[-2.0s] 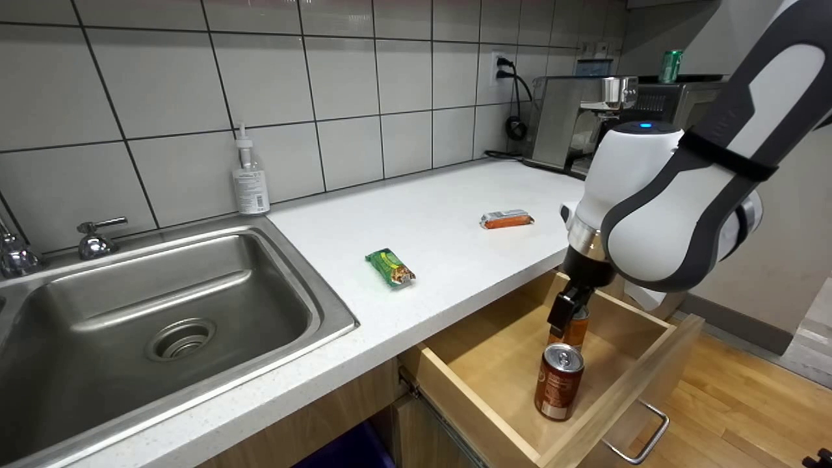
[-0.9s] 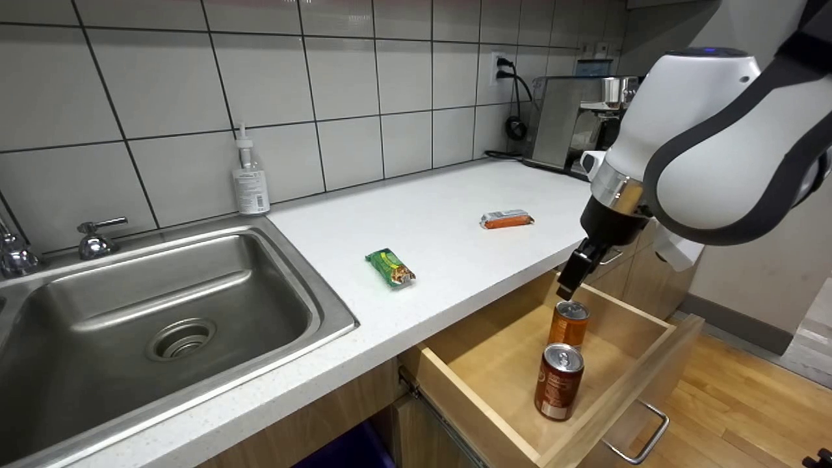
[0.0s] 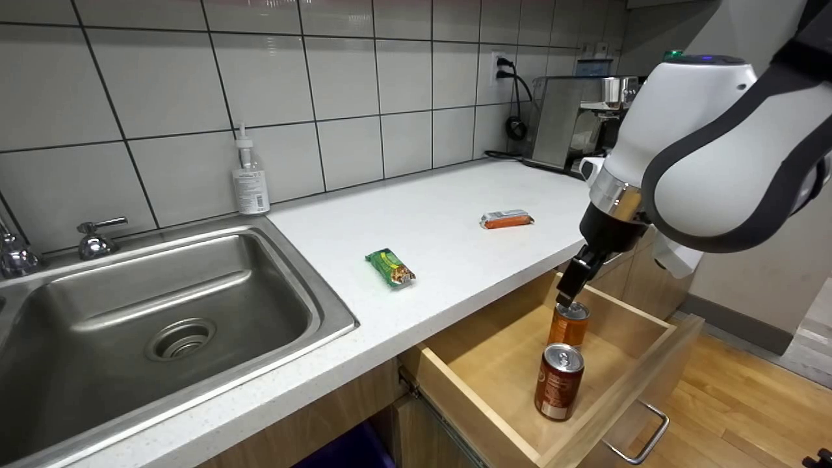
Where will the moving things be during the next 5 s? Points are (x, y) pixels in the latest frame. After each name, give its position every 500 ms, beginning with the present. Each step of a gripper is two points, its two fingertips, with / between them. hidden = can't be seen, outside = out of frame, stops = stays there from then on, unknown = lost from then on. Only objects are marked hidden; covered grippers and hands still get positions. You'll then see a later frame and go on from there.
gripper: (585, 275)/(564, 303) (583, 281)/(561, 309) (596, 286)/(572, 314) (599, 296)/(572, 323) (610, 310)/(585, 339) (626, 331)/(607, 367) (632, 341)/(612, 378) stops

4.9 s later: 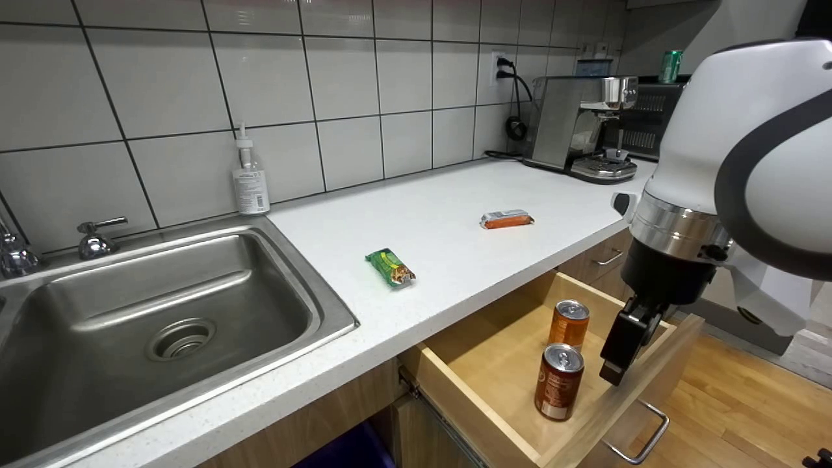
gripper: (631, 341)/(610, 378) (631, 341)/(611, 379) (635, 339)/(614, 375) (649, 354)/(628, 390) (652, 357)/(633, 394) (658, 372)/(642, 414) (663, 382)/(649, 427) (666, 390)/(653, 436) (665, 400)/(652, 447) (660, 405)/(647, 454) (651, 401)/(641, 451)

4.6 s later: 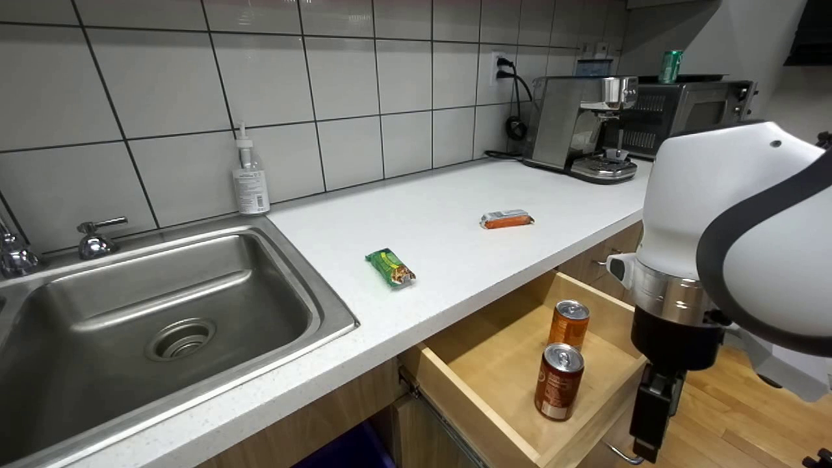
wooden drawer with metal handle: (554, 377) (551, 375) (548, 374) (546, 373) (544, 372) (543, 372) stops
orange soda can: (567, 330) (564, 328) (561, 326) (559, 324) (557, 323) (556, 322) (556, 322) (556, 322) (556, 322) (555, 322) (550, 318)
brown soda can: (559, 382) (555, 379) (551, 376) (549, 374) (547, 372) (546, 372) (546, 372) (545, 372) (545, 372) (545, 371) (539, 367)
gripper: (658, 405)/(645, 454) (649, 400)/(640, 450) (643, 391)/(632, 440) (641, 381)/(621, 424) (641, 374)/(618, 414) (642, 373)/(619, 412) (645, 368)/(621, 406) (645, 367)/(621, 406) (644, 369)/(621, 408) (644, 368)/(620, 407) (640, 357)/(614, 392)

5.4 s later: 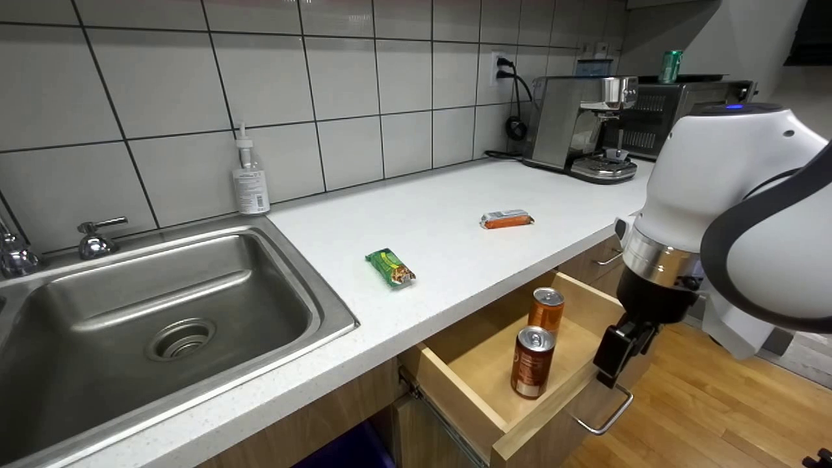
wooden drawer with metal handle: (534, 367) (527, 364) (520, 361) (517, 360) (513, 358) (510, 357) (505, 354) (502, 352) stops
orange soda can: (545, 316) (536, 310) (528, 307) (524, 305) (520, 304) stops
brown soda can: (532, 361) (522, 354) (511, 346) (505, 341) (498, 337) (493, 333) (489, 330) (484, 327) stops
gripper: (634, 349)/(607, 382) (621, 343)/(593, 374) (608, 336)/(580, 365) (598, 331)/(570, 360) (589, 327)/(561, 355) (584, 324)/(556, 350) (578, 319)/(549, 345) (571, 312)/(542, 337) (565, 306)/(535, 329) stops

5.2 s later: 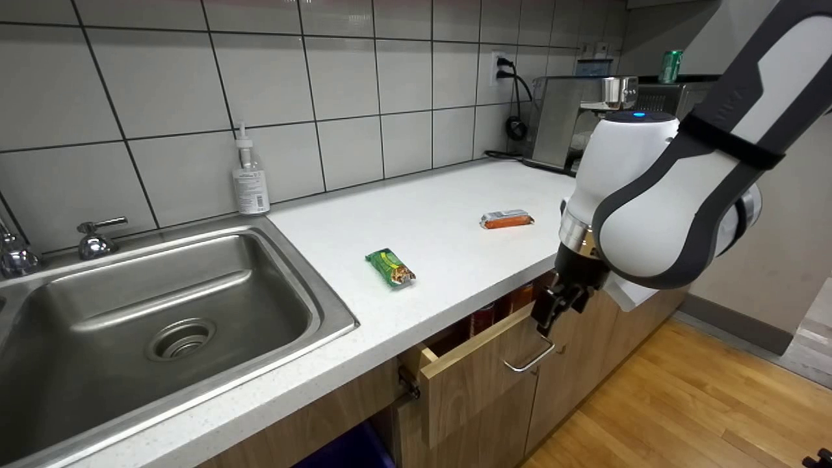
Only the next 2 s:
gripper: (575, 309)/(545, 333) (584, 309)/(554, 334) (585, 278)/(555, 302) (583, 239)/(552, 261) (583, 226)/(553, 249)

